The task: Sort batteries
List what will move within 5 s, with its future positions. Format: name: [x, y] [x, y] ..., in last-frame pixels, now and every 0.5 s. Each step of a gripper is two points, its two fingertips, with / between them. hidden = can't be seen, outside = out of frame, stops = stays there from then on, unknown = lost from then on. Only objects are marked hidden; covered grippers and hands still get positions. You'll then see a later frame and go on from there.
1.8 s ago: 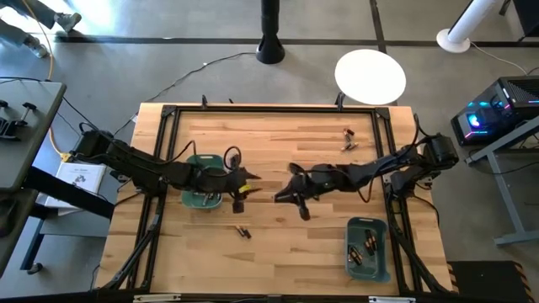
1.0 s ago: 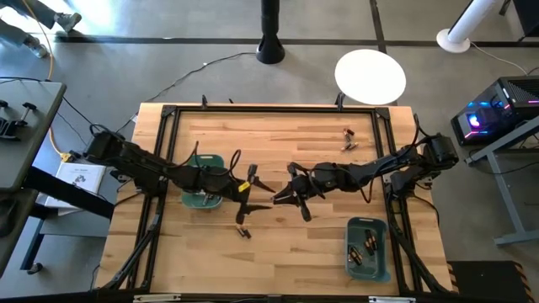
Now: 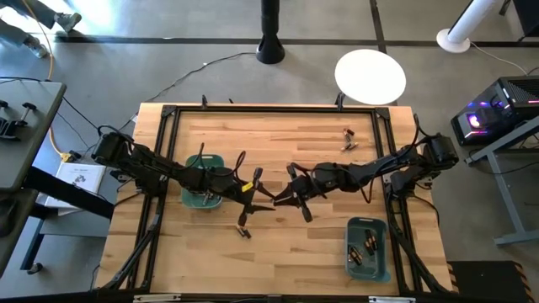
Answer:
silver battery: [274, 202] [275, 204] [269, 207] [274, 224] hidden hidden [265, 189] [262, 189] [259, 189] [255, 192] [249, 198]
robot's left gripper: [279, 201]/[276, 210] [274, 203]/[273, 206] [269, 201]/[269, 201] [265, 197]/[265, 197] [265, 197]/[265, 197] [263, 197]/[263, 197] [263, 196]/[263, 196] [262, 197]/[262, 197] [246, 188]/[246, 188] [258, 187]/[257, 199] [255, 194]/[254, 205]
robot's right gripper: [274, 203]/[274, 202] [275, 205]/[274, 203] [273, 194]/[273, 184] [278, 210]/[276, 199] [271, 232]/[265, 221] [274, 206]/[272, 194] [262, 192]/[262, 180] [251, 182]/[250, 175] [256, 183]/[256, 182] [257, 198]/[256, 196] [254, 200]/[254, 198]

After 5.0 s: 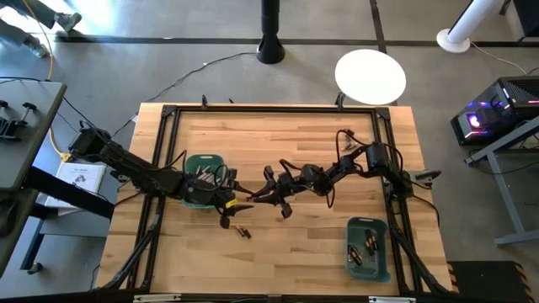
robot's left gripper: [255, 194]/[254, 205] [255, 199]/[254, 201] [212, 173]/[213, 175] [208, 178]/[209, 180] [209, 171]/[214, 179] [226, 153]/[232, 163] [227, 155]/[233, 165] [228, 156]/[233, 166] [228, 156]/[234, 166] [229, 156]/[235, 166] [232, 159]/[237, 170]
robot's right gripper: [254, 200]/[254, 198] [254, 200]/[252, 195] [253, 177]/[253, 171] [254, 180]/[253, 174] [269, 172]/[269, 164] [322, 165]/[326, 157] [342, 166]/[348, 158] [349, 169]/[356, 163] [349, 171]/[355, 168] [346, 175]/[346, 174] [342, 209]/[343, 208]

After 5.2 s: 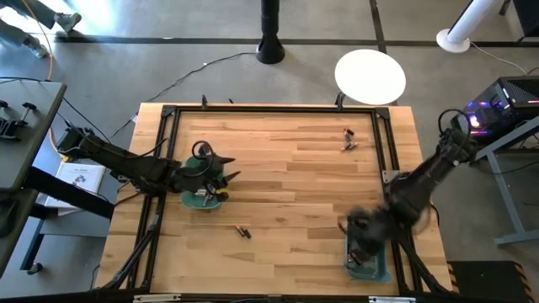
robot's right gripper: [359, 239]/[360, 238] [363, 254]/[364, 254] [368, 256]/[373, 251] [364, 198]/[370, 193] [341, 148]/[347, 145] [340, 139]/[349, 136] [341, 140]/[346, 138] [331, 148]/[332, 147] [333, 187]/[334, 186] [361, 245]/[361, 244] [369, 250]/[370, 249]

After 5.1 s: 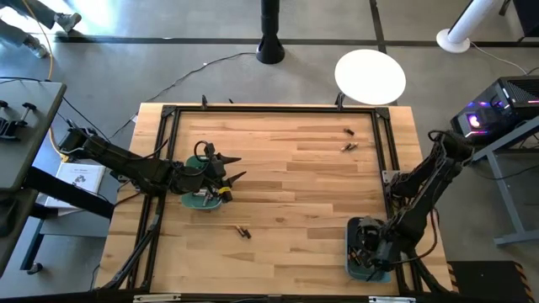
robot's right gripper: [369, 250]/[370, 249] [363, 248]/[366, 245] [353, 215]/[356, 211] [342, 158]/[345, 155] [335, 140]/[344, 133] [341, 137]/[351, 131] [341, 135]/[350, 129] [339, 142]/[345, 138] [337, 139]/[342, 135] [342, 147]/[347, 138] [343, 154]/[344, 143]

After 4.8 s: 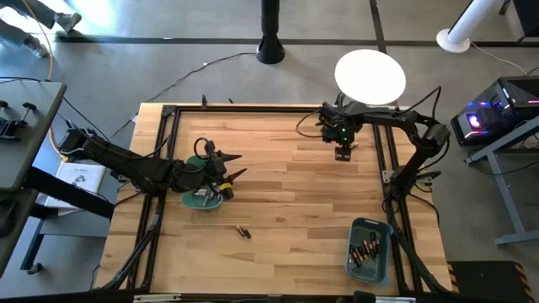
silver battery: [353, 146] [362, 152] [372, 157] [376, 157] [376, 157] [376, 157] hidden [376, 157] stops
robot's right gripper: [341, 153]/[343, 143] [347, 157]/[347, 148] [341, 158]/[342, 157] [346, 203]/[346, 202] [375, 260]/[376, 260] [369, 258]/[372, 253] [359, 228]/[364, 221] [320, 151]/[328, 145] [316, 126]/[327, 124] [317, 129]/[322, 127] [315, 132]/[316, 132]

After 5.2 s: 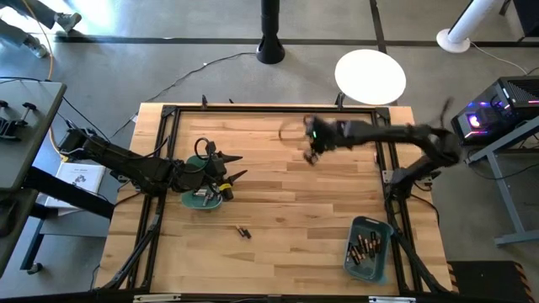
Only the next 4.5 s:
robot's right gripper: [313, 145]/[313, 144] [350, 233]/[350, 232] [375, 261]/[376, 261] [372, 259]/[376, 255] [364, 231]/[369, 226] [352, 166]/[359, 161] [364, 153]/[370, 150] [375, 154]/[375, 154] [382, 163]/[382, 163] [376, 162]/[376, 162]

